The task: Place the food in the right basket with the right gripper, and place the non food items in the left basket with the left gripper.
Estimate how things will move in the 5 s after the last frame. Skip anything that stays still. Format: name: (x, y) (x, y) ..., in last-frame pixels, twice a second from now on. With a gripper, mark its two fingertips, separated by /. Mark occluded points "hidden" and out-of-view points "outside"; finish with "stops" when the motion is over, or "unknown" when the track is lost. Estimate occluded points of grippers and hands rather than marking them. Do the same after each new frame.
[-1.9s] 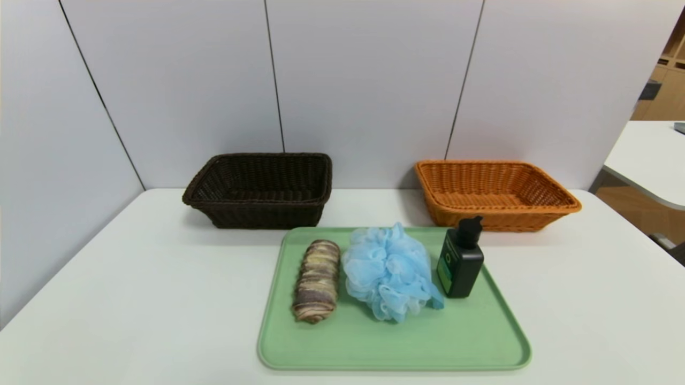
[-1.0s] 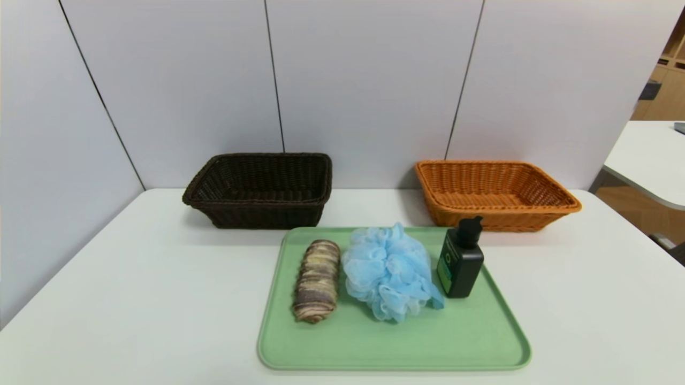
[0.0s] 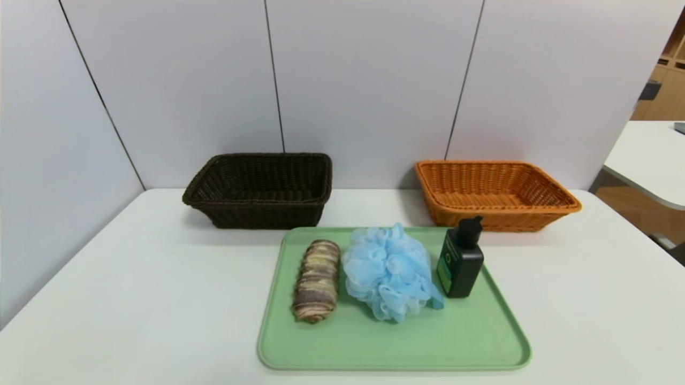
blue mesh bath sponge: (390, 272) (390, 272) (390, 272) (390, 272) (390, 272) (390, 272) (392, 272) (393, 273) (400, 279) (405, 282) (387, 248)
left gripper: outside outside (170, 311)/(133, 242) (257, 316)/(232, 243) (345, 306)/(323, 239) (380, 306)/(360, 242) (399, 311)/(381, 248) (417, 316)/(401, 254) (411, 299)/(403, 270) (408, 289)/(404, 273) (385, 250)/(381, 237)

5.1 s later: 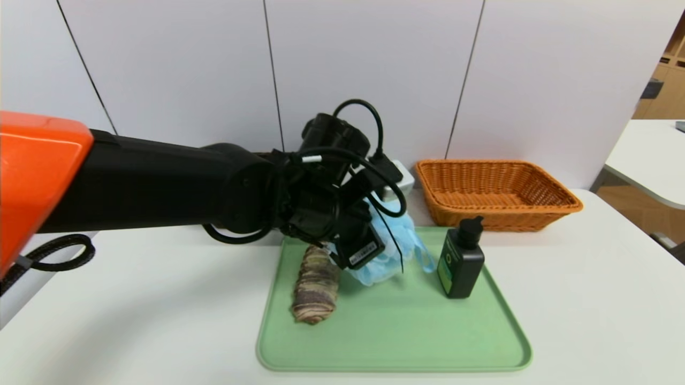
blue mesh bath sponge: (383, 241) (319, 170) (255, 157) (249, 165) (244, 170) (241, 172) (244, 177) (248, 182) stops
left gripper: (381, 243)/(377, 230) (320, 172)/(317, 161) (260, 160)/(258, 151) (256, 170)/(254, 160) (251, 176)/(249, 166) (250, 176)/(244, 161) (250, 172)/(239, 152) (218, 187)/(200, 165) (145, 242)/(92, 208) (84, 301)/(15, 259) (51, 371)/(0, 326)

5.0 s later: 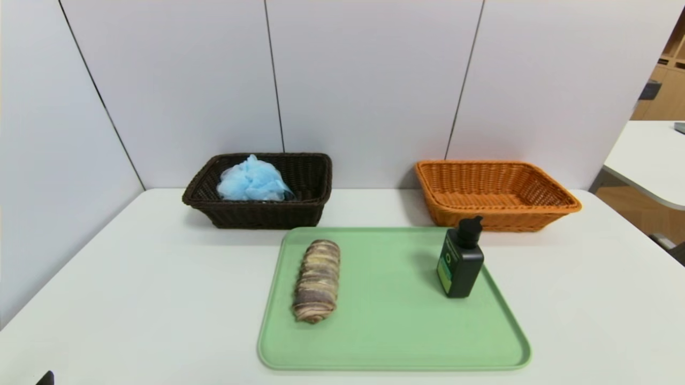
right gripper: outside outside outside outside outside outside outside outside (676, 296)/(684, 267) (584, 282)/(623, 254) (543, 323)/(584, 291)

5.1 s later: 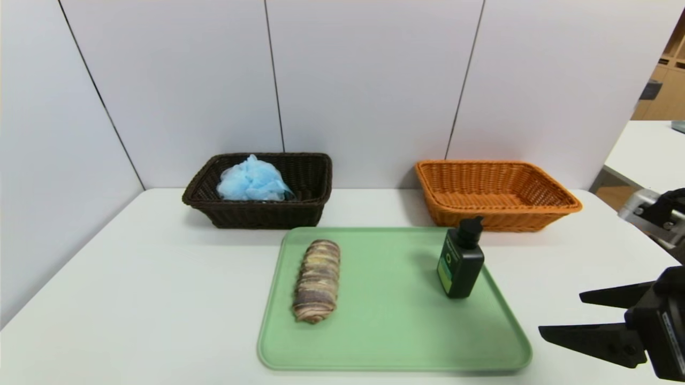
right gripper: (538, 329)/(579, 296) (500, 326)/(540, 291) (470, 282)/(518, 260) (457, 289)/(507, 270) (443, 280)/(494, 264) (432, 275)/(486, 261) (428, 276)/(482, 263) (423, 277)/(479, 265) (417, 270)/(473, 259) (412, 262)/(467, 253) (408, 256)/(461, 247)

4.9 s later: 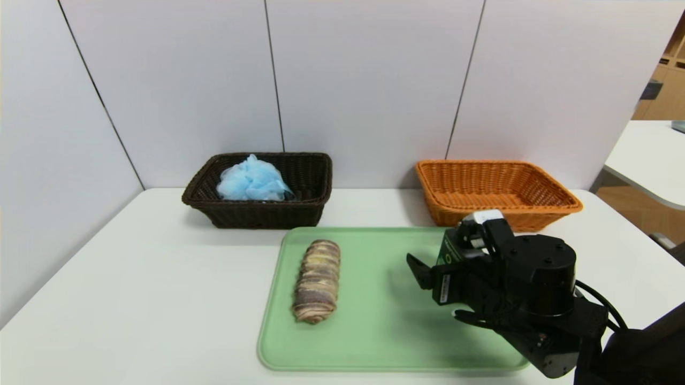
black pump bottle with green label: (458, 260) (446, 262) (439, 248) (424, 208) (402, 157) (356, 135) (319, 144) (311, 154) (307, 165) (303, 175) (301, 178)
right gripper: (407, 256)/(462, 247) (419, 256)/(454, 249) (421, 243)/(450, 236) (408, 203)/(437, 199) (388, 152)/(415, 150) (342, 131)/(367, 129) (305, 141)/(331, 140) (297, 150)/(323, 149) (294, 159)/(319, 158) (290, 167)/(316, 165) (294, 146)/(327, 145)

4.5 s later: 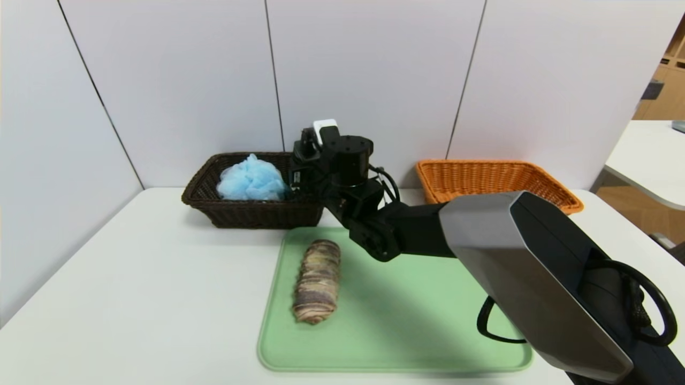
right gripper: (290, 168)/(316, 167) (294, 147)/(326, 147) (297, 126)/(337, 127) (303, 110)/(349, 111) (333, 153)/(384, 153) (342, 215)/(394, 207) (319, 249)/(370, 238) (287, 258)/(339, 250) (284, 273)/(336, 265) (293, 279)/(334, 274) (299, 277)/(335, 273)

